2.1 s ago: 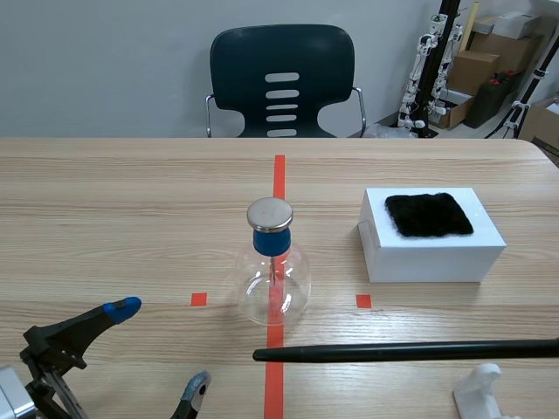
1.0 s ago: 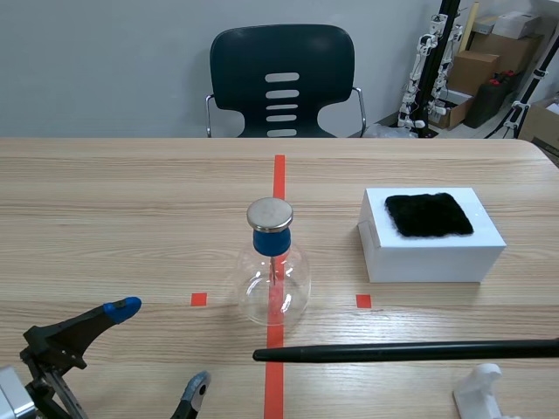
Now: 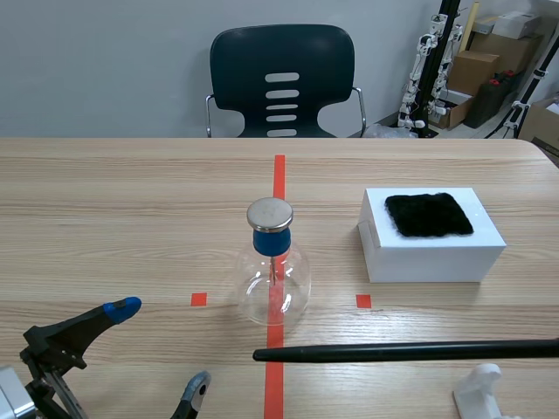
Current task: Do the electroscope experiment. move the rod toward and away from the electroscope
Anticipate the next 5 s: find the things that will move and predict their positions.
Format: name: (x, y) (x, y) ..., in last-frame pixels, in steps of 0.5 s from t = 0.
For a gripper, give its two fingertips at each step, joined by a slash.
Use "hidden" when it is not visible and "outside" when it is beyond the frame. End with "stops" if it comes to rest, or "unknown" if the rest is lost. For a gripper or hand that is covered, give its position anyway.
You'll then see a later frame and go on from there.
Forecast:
black rod: (414, 351) (414, 351) (413, 330) (413, 195) (429, 50) (477, 35) (464, 47) (423, 71) (396, 102) (387, 122) (391, 119)
robot's right gripper: outside outside outside outside outside outside outside (545, 34)/(548, 18) (500, 86)/(501, 74) (486, 99)/(486, 87) (484, 99)/(485, 88)

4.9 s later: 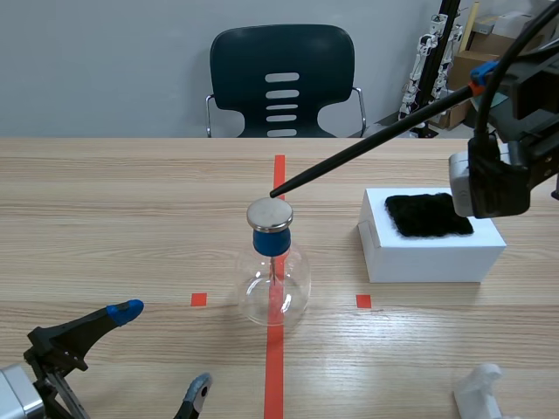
black rod: (379, 138) (438, 44) (482, 16) (465, 35) (448, 55) (436, 68) (438, 53) stops
robot's right gripper: (484, 100)/(484, 89) outside outside outside outside outside outside stops

